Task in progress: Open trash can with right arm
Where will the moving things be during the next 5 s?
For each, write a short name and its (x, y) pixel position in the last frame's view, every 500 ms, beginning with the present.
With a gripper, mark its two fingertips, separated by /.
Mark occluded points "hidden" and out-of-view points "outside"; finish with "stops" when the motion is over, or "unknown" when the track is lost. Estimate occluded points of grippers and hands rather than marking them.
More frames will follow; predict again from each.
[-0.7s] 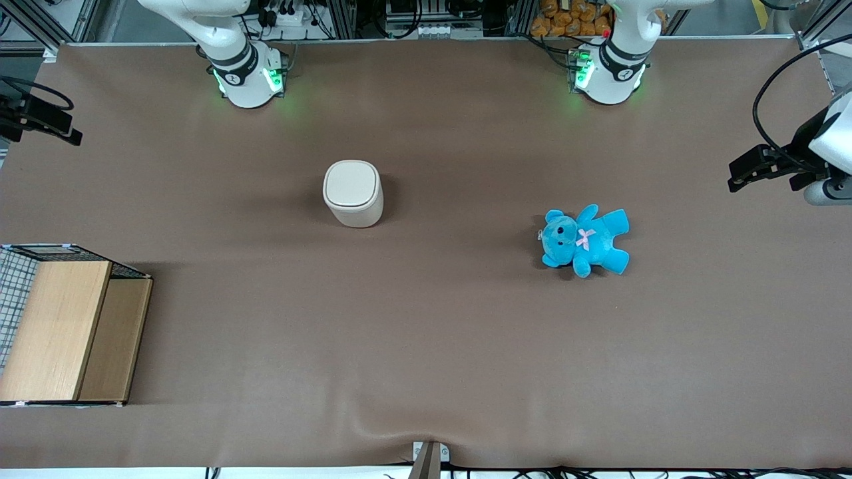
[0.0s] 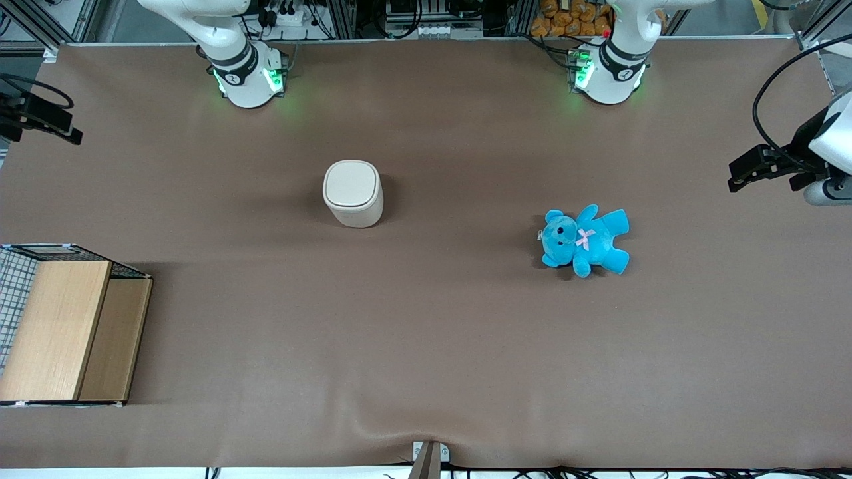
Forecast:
gripper: (25, 137)/(81, 140) (122, 153)/(176, 147) (207, 165)/(256, 157) (258, 172)/(302, 166) (291, 168)/(301, 167) (320, 158)/(320, 158) (331, 162)/(331, 162) (335, 169)/(336, 169) (337, 175)/(337, 175) (337, 175)/(337, 175) (324, 170)/(332, 171)

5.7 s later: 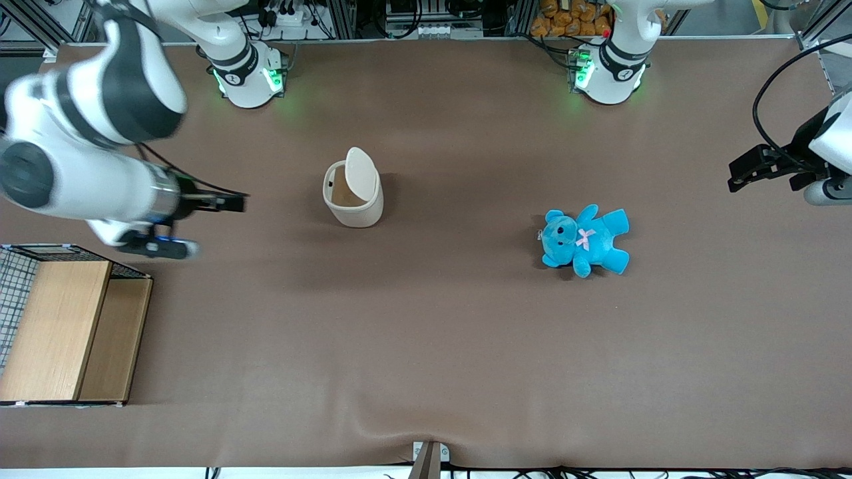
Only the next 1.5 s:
gripper: (196, 201)/(240, 206) (84, 187)/(132, 188) (30, 153)/(83, 156) (18, 148)/(73, 152)

